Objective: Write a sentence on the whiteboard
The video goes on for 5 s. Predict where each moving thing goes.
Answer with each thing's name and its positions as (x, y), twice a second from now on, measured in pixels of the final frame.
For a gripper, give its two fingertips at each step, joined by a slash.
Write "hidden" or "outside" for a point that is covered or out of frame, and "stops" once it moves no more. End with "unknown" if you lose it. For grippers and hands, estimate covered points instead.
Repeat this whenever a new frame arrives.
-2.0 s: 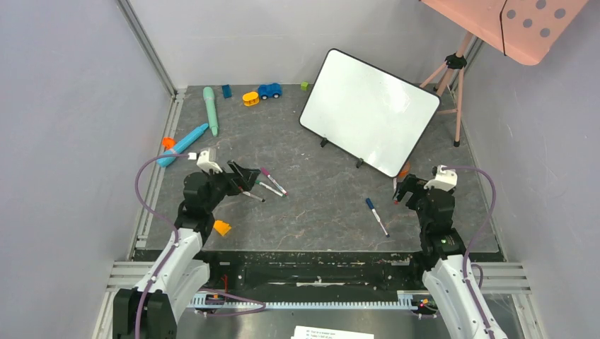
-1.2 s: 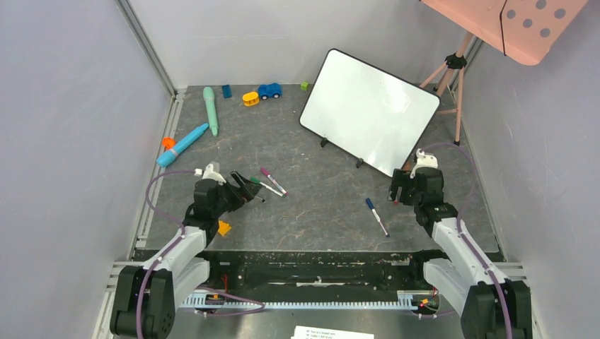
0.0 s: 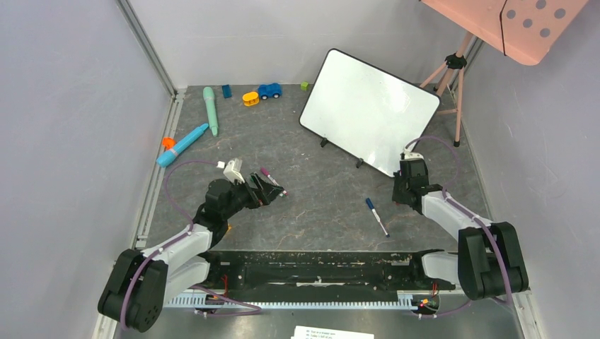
whiteboard: (369, 112) (369, 112) (369, 112) (369, 112) (369, 112) (369, 114) (367, 116) (365, 119) (351, 130) (334, 144) (321, 147)
robot's left gripper: (266, 192)/(282, 188) (268, 192)/(283, 189) (276, 192)/(291, 192) (278, 160)/(296, 160) (290, 115)/(303, 113) (301, 98)/(309, 97) (313, 104)/(318, 102) (309, 117)/(311, 116) (292, 137)/(295, 137) (275, 160)/(280, 160) (263, 165)/(270, 165)
robot's right gripper: (397, 196)/(398, 196) (401, 206)/(402, 206) (389, 195)/(411, 200) (396, 161)/(421, 167) (414, 141)/(436, 147) (407, 128)/(421, 132) (407, 127)/(417, 129) (408, 129)/(415, 131) (397, 134)/(404, 135) (382, 140)/(390, 140) (371, 139)/(379, 138)

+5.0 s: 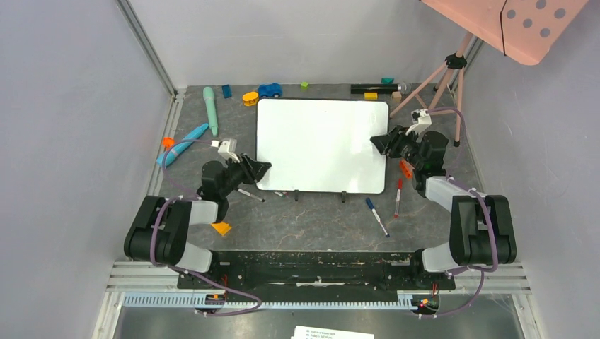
red marker with white barrel: (397, 200) (397, 200) (397, 200) (397, 200) (397, 200) (398, 201) (397, 193) (392, 169) (355, 178) (337, 191) (328, 193)
red marker cap: (399, 184) (399, 184) (399, 184) (399, 184) (399, 184) (400, 184) (399, 176) (391, 152) (346, 161) (325, 177) (313, 181)
robot's left gripper: (264, 164)/(271, 164) (264, 175)/(274, 175) (255, 172)/(272, 173) (240, 175)/(259, 174) (238, 183)/(255, 179) (254, 184)/(267, 182) (260, 185)/(270, 184) (298, 190)/(304, 194) (310, 178)/(316, 180) (316, 178)/(319, 180) (317, 182)/(318, 183)
robot's right gripper: (371, 139)/(380, 138) (362, 143)/(376, 140) (365, 149)/(385, 146) (387, 155)/(412, 153) (396, 187)/(421, 195) (396, 203)/(406, 205) (399, 207)/(399, 207) (397, 182)/(397, 182) (357, 191)/(357, 191) (336, 203)/(336, 203) (333, 203)/(334, 203)

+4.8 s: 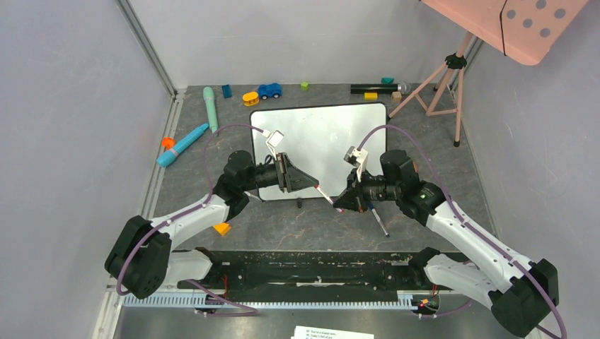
red marker with white barrel: (327, 198) (330, 189) (333, 180) (336, 175) (337, 178) (335, 180) (342, 181) (368, 174) (378, 173) stops
red marker cap: (314, 184) (312, 177) (312, 169) (315, 165) (316, 166) (314, 169) (297, 167) hidden hidden hidden hidden
robot's left gripper: (316, 181)/(318, 182) (316, 181)/(317, 182) (317, 163)/(317, 163) (318, 162)/(317, 161) (321, 165)/(320, 164) (319, 165)/(319, 165) (292, 152)/(292, 152) (297, 202)/(298, 202) (260, 200)/(262, 200) (278, 216)/(280, 216) (297, 217)/(299, 216)
robot's right gripper: (334, 203)/(334, 203) (328, 202)/(339, 186) (329, 181)/(336, 172) (330, 173)/(331, 171) (328, 174)/(330, 172) (329, 175)/(330, 175) (340, 181)/(341, 180) (374, 168)/(375, 167) (376, 173)/(377, 173) stops

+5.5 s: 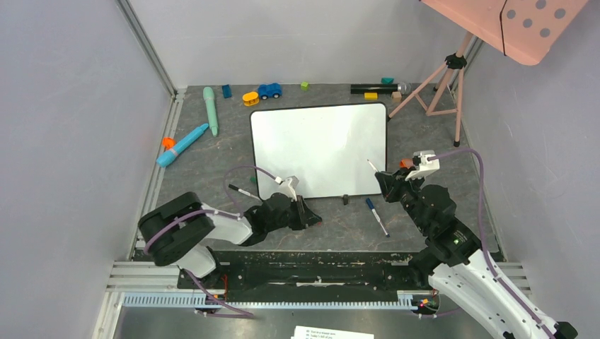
red marker with white barrel: (379, 174) (380, 174) (380, 177) (380, 197) (381, 203) (381, 190) (379, 185) (377, 184) (374, 184) (371, 184) (369, 183)
red marker cap: (317, 221) (331, 208) stops
robot's left gripper: (318, 218)/(320, 218) (316, 214)/(328, 212) (285, 205)/(303, 206) (263, 196)/(282, 196) (259, 194)/(280, 194) (251, 185)/(274, 186) (226, 161)/(246, 158) (222, 160)/(242, 155) (225, 164)/(243, 155) (230, 164)/(250, 159) (238, 163)/(258, 163)
robot's right gripper: (377, 172)/(379, 172) (379, 172)/(380, 172) (381, 174)/(383, 174) (369, 188)/(370, 188) (377, 202)/(378, 202) (380, 185)/(381, 185) (376, 185)/(378, 184) (374, 182)/(375, 181) (373, 183)/(374, 182) (368, 182)/(369, 181) (367, 181)/(368, 180)

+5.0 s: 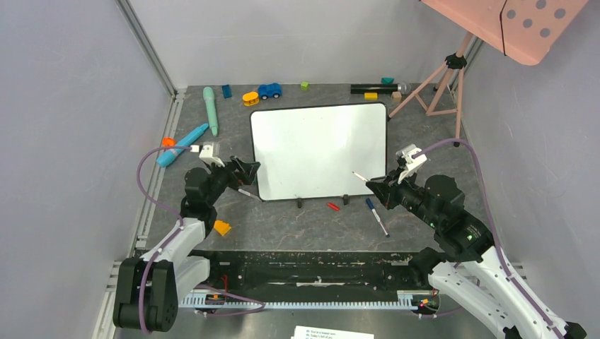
robot's left gripper: (238, 163)/(257, 163) (244, 161)/(262, 163) (247, 161)/(265, 164) (251, 156)/(262, 160) (249, 155)/(255, 157) (255, 151)/(259, 154) (265, 155)/(267, 157) (270, 157)/(270, 158) stops

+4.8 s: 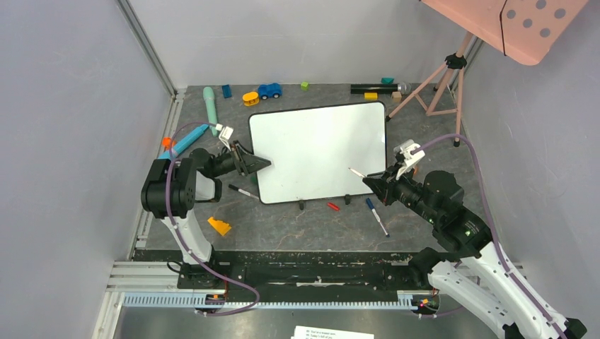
red marker with white barrel: (367, 179) (364, 180) (352, 177) (334, 167) (354, 158) hidden hidden hidden hidden hidden hidden
robot's right gripper: (364, 177)/(365, 176) (364, 177)/(366, 176) (351, 176)/(352, 175) (328, 165)/(329, 164) (356, 155)/(357, 155) (357, 160)/(358, 159) (302, 173)/(304, 172) (272, 180)/(273, 179) (284, 163)/(285, 162) (287, 159)/(288, 159) (289, 150)/(290, 149)

